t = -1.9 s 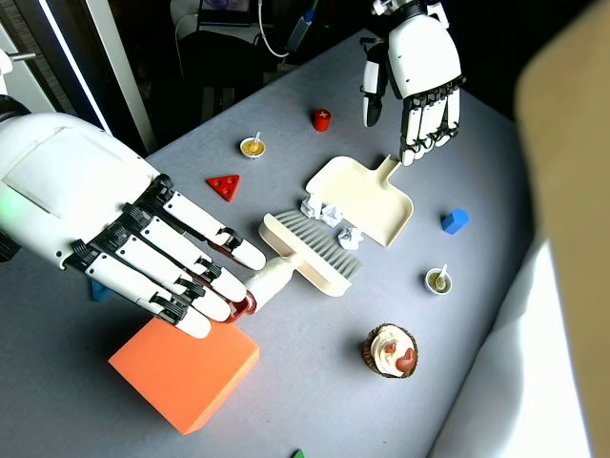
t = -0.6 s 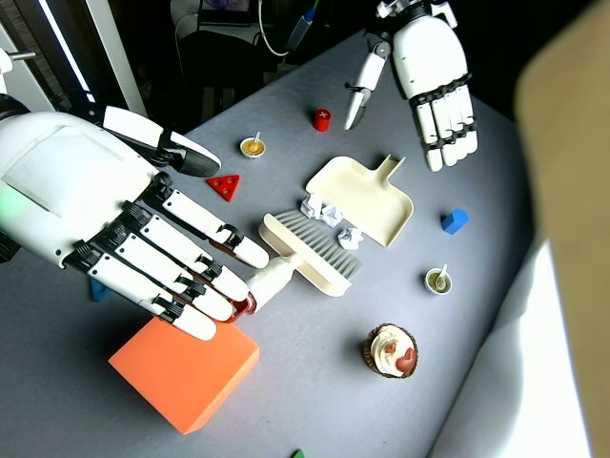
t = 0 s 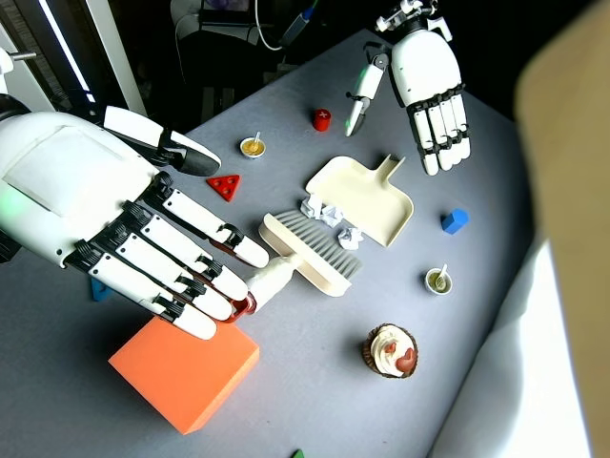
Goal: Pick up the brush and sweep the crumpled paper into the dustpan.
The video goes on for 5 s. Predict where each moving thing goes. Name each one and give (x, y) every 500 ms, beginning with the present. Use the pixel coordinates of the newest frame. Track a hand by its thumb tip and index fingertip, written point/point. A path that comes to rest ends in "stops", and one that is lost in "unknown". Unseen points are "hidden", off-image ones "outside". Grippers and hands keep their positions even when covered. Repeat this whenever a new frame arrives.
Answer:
cream dustpan: (362, 198) (362, 198) (362, 198) (362, 198) (362, 198) (361, 198) (361, 198) (361, 198) (356, 194) (349, 189) (348, 190)
left robot hand: (216, 168)/(265, 261) (216, 172)/(267, 260) (215, 173)/(267, 260) (215, 173)/(266, 260) (214, 174)/(266, 260) (214, 174)/(266, 260) (218, 171)/(270, 255) (220, 168)/(271, 252) (221, 162)/(274, 243) (223, 156)/(276, 234) (224, 153)/(280, 229)
right robot hand: (349, 134)/(432, 173) (373, 135)/(425, 180) (389, 139)/(418, 183) (381, 147)/(406, 189) (375, 152)/(400, 191) (373, 154)/(401, 192) (375, 155)/(401, 192) (382, 155)/(397, 187) (384, 154)/(393, 181) (384, 154)/(389, 176) (384, 155)/(388, 177)

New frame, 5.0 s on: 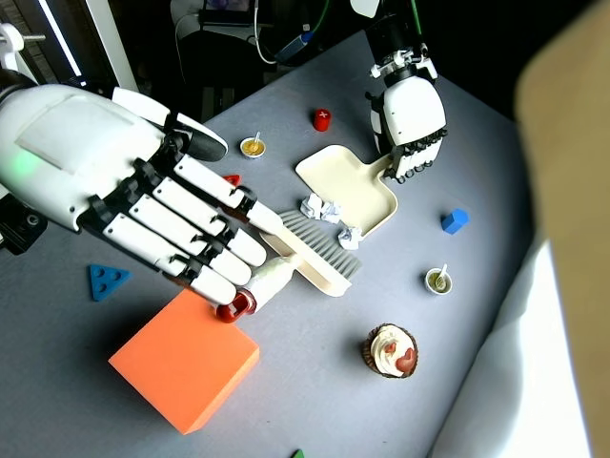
cream dustpan: (348, 190) (356, 193) (362, 198) (363, 196) (364, 195) (364, 197) (362, 199) stops
crumpled white paper ball: (312, 206) (312, 206) (312, 206) (312, 206) (312, 206) (312, 206) (312, 206) (312, 206) (312, 206) (312, 206) (331, 196)
crumpled white paper ball: (331, 213) (332, 214) (332, 219) (332, 219) (333, 219) (333, 219) (333, 219) (333, 219) (333, 219) (333, 219) (343, 211)
left robot hand: (224, 153)/(280, 229) (235, 158)/(291, 228) (236, 167)/(292, 225) (232, 188)/(295, 230) (230, 207)/(298, 233) (235, 219)/(304, 236) (246, 242)/(315, 261) (258, 258)/(335, 271) (267, 272)/(347, 294) (267, 288)/(349, 315) (267, 298)/(327, 306)
right robot hand: (384, 155)/(388, 177) (392, 156)/(397, 177) (398, 159)/(405, 181) (402, 160)/(407, 181) (405, 160)/(408, 181) (406, 162)/(409, 182) stops

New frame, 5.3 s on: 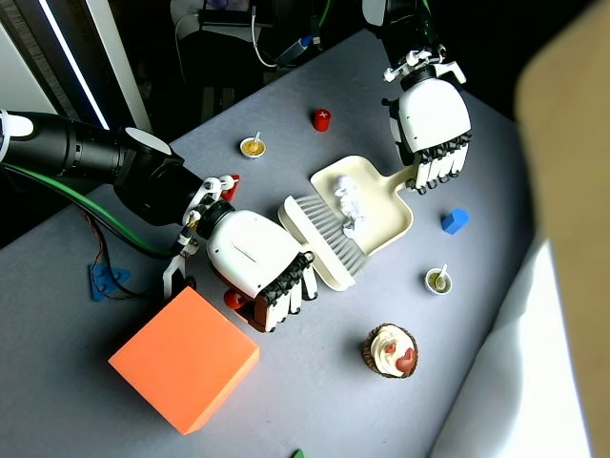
cream hand brush with red handle tip: (306, 249) (305, 249) (301, 242) (300, 246) (302, 245) (303, 245) (307, 246) (321, 233) (327, 221) (334, 211) (340, 219)
orange box: (185, 360) (185, 362) (200, 363) stops
left robot hand: (267, 303)/(311, 296) (267, 305)/(315, 293) (278, 299)/(322, 265) (285, 302)/(325, 267) (294, 301)/(330, 264) (294, 301)/(332, 263) (295, 302)/(333, 265) (312, 288)/(347, 252) (321, 274)/(356, 239) (332, 263)/(365, 229) (330, 276)/(369, 240)

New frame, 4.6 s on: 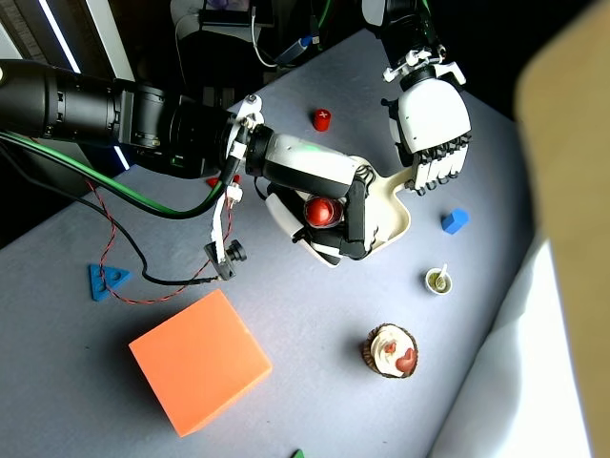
cream hand brush with red handle tip: (335, 211) (341, 220) (331, 211) (320, 203) (306, 202) (281, 217) (271, 224) (272, 226) (273, 226) (274, 230) (305, 219)
cream dustpan: (361, 203) (362, 204) (363, 204) (363, 204) (365, 204) (367, 205) (368, 199) (367, 190) stops
crumpled white paper ball: hidden hidden hidden hidden hidden (337, 187) (335, 180) (331, 167) (327, 163) stops
crumpled white paper ball: hidden hidden hidden hidden (353, 190) (355, 192) (353, 186) (348, 175) (345, 170) stops
crumpled white paper ball: hidden hidden hidden hidden hidden (358, 210) (355, 202) (349, 190) (346, 184) (345, 183) hidden
left robot hand: (335, 263)/(367, 229) (329, 280)/(370, 243) (325, 267)/(362, 233) (316, 258)/(355, 225) (289, 266)/(342, 230) (246, 282)/(307, 250) (229, 289)/(293, 260) (230, 290)/(292, 262) (232, 290)/(293, 261) (238, 298)/(301, 268) (271, 275)/(361, 253)
right robot hand: (406, 166)/(409, 188) (408, 167)/(411, 188) (408, 167)/(411, 188) (408, 167)/(411, 188) (409, 166)/(412, 187) (412, 165)/(415, 187) (415, 164)/(418, 185) (416, 163)/(420, 182) (405, 165)/(428, 193) (391, 169)/(437, 208) (389, 170)/(431, 207)

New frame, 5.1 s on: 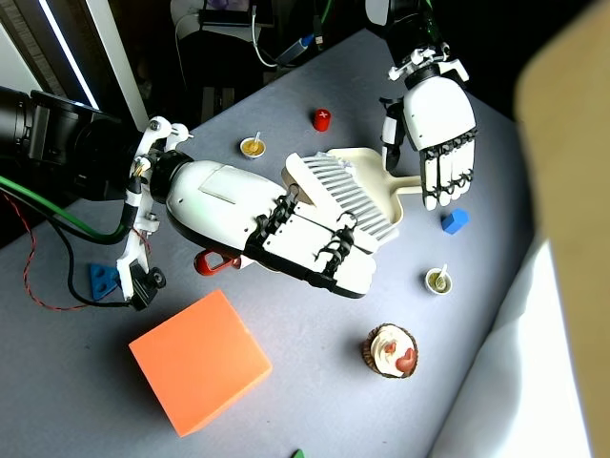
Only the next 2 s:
cream hand brush with red handle tip: (313, 215) (300, 217) (267, 239) (266, 247) (266, 251)
left robot hand: (278, 267)/(375, 247) (274, 268)/(369, 239) (253, 281)/(328, 267) (244, 279)/(323, 258) (238, 277)/(319, 252)
right robot hand: (389, 170)/(430, 207) (380, 170)/(420, 209) (378, 168)/(417, 206) stops

